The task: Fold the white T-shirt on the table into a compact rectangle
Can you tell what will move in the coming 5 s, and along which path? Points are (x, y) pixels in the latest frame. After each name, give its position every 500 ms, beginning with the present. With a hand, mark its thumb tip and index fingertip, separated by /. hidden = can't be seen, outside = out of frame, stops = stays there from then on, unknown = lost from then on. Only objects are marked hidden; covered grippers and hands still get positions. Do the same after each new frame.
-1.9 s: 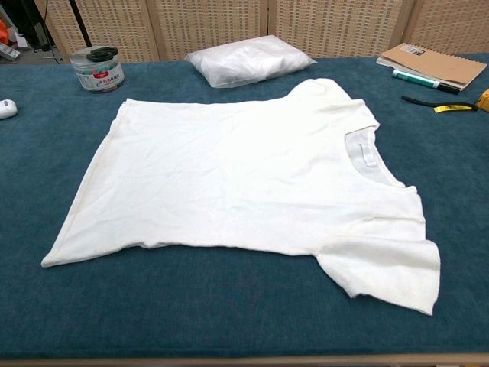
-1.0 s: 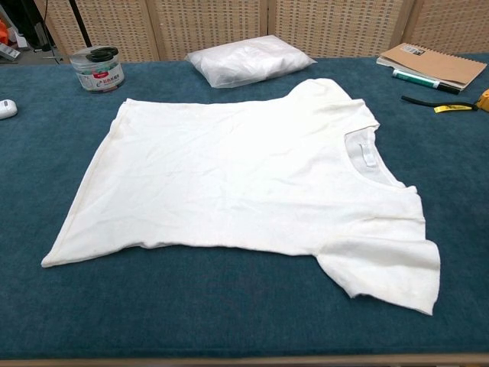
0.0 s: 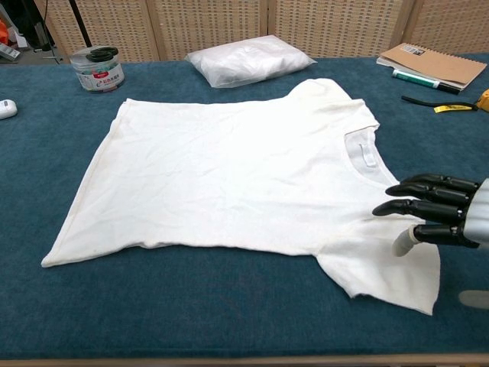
left robot hand: outside outside outside outside (0, 226)/(22, 171) (22, 257)/(56, 206) (34, 264)/(60, 222) (46, 267)/(69, 231) (50, 255)/(66, 239) (43, 243)/(55, 239) (15, 260)/(20, 255)
right robot hand: (460, 297)/(397, 254) (436, 297)/(380, 258) (409, 264)/(378, 252) (407, 260)/(391, 254) (422, 242)/(407, 243) (431, 232)/(416, 233) (433, 233)/(415, 237) (434, 233)/(415, 237) (434, 234)/(416, 237) (434, 239)/(417, 242) (456, 268)/(439, 274)

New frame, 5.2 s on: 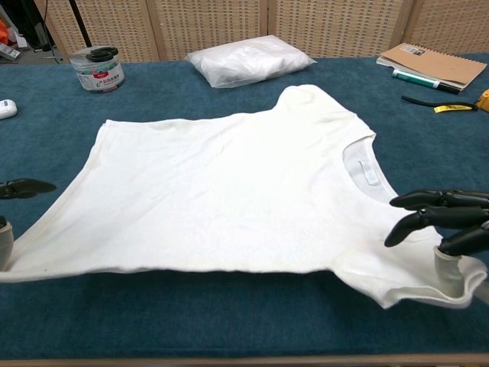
white T-shirt: (238, 199) (237, 233) (237, 248) (243, 199) (237, 187) (231, 181) (228, 178) (230, 173) (227, 165) (224, 165) (220, 171)
left robot hand: (0, 274)/(0, 267) (0, 333)/(0, 324) (0, 329)/(0, 320) (5, 177)/(18, 176) (48, 147)/(59, 144) (67, 141)/(75, 136) (65, 143)/(72, 128) (50, 127)/(57, 83) (16, 117)/(23, 68) (6, 119)/(10, 69) (0, 123)/(5, 72)
right robot hand: (471, 285)/(453, 294) (487, 348)/(487, 352) (487, 344)/(487, 349) (436, 148)/(418, 151) (377, 118)/(362, 113) (337, 118)/(325, 108) (330, 111)/(318, 100) (320, 90)/(310, 78) (312, 69)/(304, 58) (306, 74)/(298, 44) (327, 92)/(313, 26)

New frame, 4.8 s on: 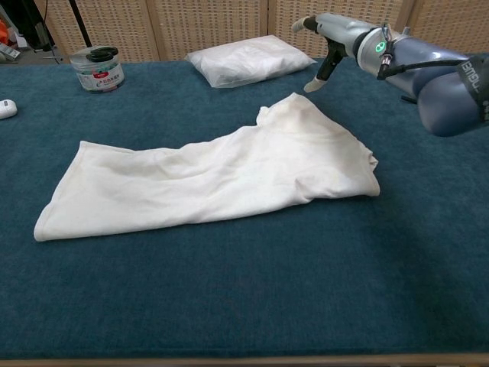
white T-shirt: (220, 171) (220, 171) (220, 171) (220, 171) (220, 171) (220, 171) (220, 171) (220, 170) (209, 168) (156, 163) (72, 159)
left robot hand: (0, 121)/(0, 70) (0, 127)/(11, 74) (0, 141)/(20, 86) (12, 158)/(41, 105) (56, 152)/(75, 111) (76, 161)/(90, 132) (83, 165)/(89, 146) (81, 163)/(84, 150) (80, 159)/(83, 148) outside outside
right robot hand: (305, 89)/(293, 30) (361, 95)/(344, 19) (465, 112)/(452, 17) outside outside outside outside outside outside outside outside

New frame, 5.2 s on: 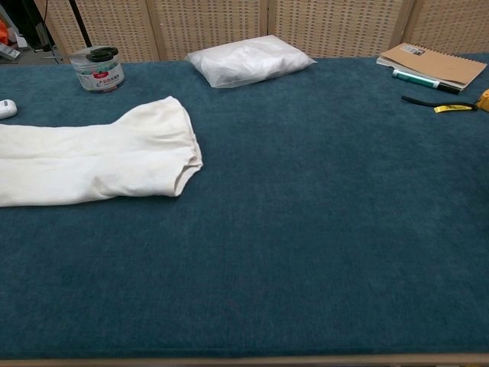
white T-shirt: (31, 158) (24, 161) (70, 155) (98, 155) (105, 155) stops
left robot hand: outside outside (60, 92)/(68, 79) (118, 100)/(123, 88) (144, 111)/(150, 99) (163, 125)/(172, 78) (119, 118)/(140, 54) (68, 142)/(99, 97) (59, 155)/(88, 121) (65, 158)/(91, 132) (68, 149)/(86, 136)

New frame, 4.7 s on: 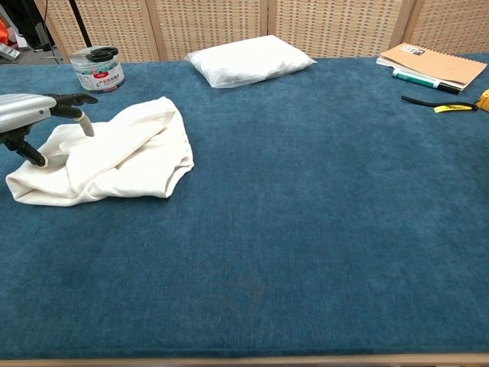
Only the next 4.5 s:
left robot hand: (66, 159)/(92, 136) (69, 143)/(82, 137) (91, 132)/(103, 132) (125, 142)/(137, 147) (152, 165)/(187, 141) (161, 150)/(204, 85) (133, 125)/(160, 47) (148, 143)/(176, 68) (149, 146)/(176, 70) (105, 99)/(123, 5)

